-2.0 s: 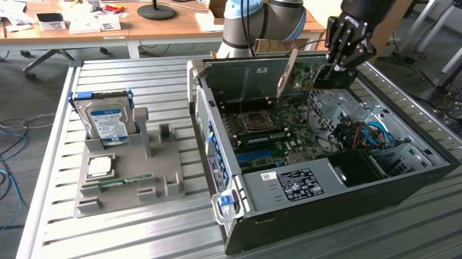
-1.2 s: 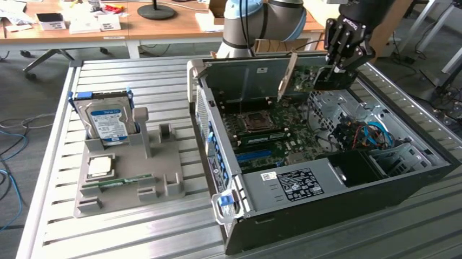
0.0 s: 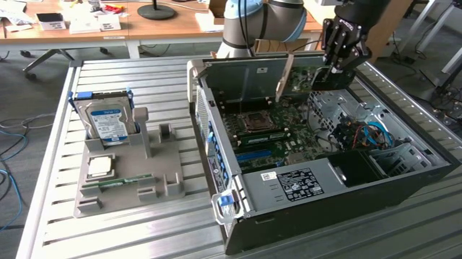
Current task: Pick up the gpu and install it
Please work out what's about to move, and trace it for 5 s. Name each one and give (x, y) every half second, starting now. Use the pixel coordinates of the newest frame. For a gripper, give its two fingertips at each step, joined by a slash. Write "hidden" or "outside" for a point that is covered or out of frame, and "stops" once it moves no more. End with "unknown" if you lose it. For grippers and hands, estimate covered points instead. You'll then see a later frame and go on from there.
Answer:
graphics card: (316, 78) (316, 79) (315, 79) (315, 79) (315, 79) (314, 80) (314, 80) (314, 80) (312, 80) (309, 81) (307, 82)
gripper: (325, 74)/(328, 79) (324, 74)/(328, 79) (324, 74)/(328, 79) (324, 74)/(327, 80) (324, 75)/(327, 80) (323, 75)/(327, 80) (323, 75)/(326, 80) (322, 75)/(326, 81) (321, 76)/(324, 81) (318, 77)/(321, 82) (315, 77)/(319, 82)

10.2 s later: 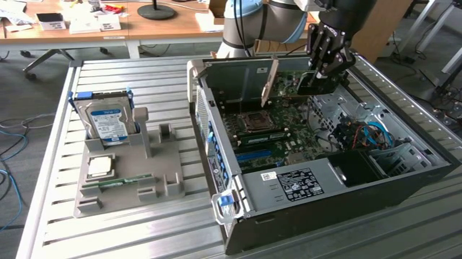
graphics card: (300, 83) (300, 84) (300, 85) (300, 88) (298, 89) (297, 91) (297, 92) (297, 92) stops
gripper: (310, 79)/(314, 84) (310, 79)/(314, 84) (309, 81)/(313, 86) (309, 83)/(312, 89) (307, 84)/(311, 90) (306, 87)/(309, 92) (306, 88)/(309, 93) (305, 88)/(309, 93) (305, 90)/(309, 95) stops

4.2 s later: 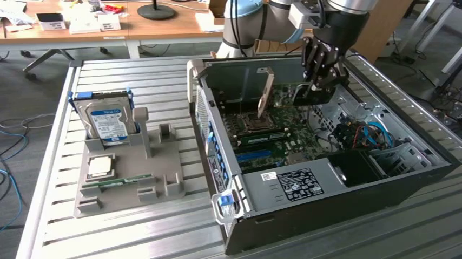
graphics card: (296, 94) (295, 95) (295, 96) (294, 97) (293, 98) (292, 99) (291, 101) (290, 101) (290, 102) stops
gripper: (306, 90)/(309, 96) (305, 92)/(308, 98) (305, 93)/(308, 98) (305, 93)/(308, 98) (303, 93)/(307, 99) (302, 94)/(305, 100) (300, 96)/(303, 102) (300, 97)/(303, 102) (299, 97)/(303, 103) (298, 99)/(302, 105) (297, 101)/(300, 107)

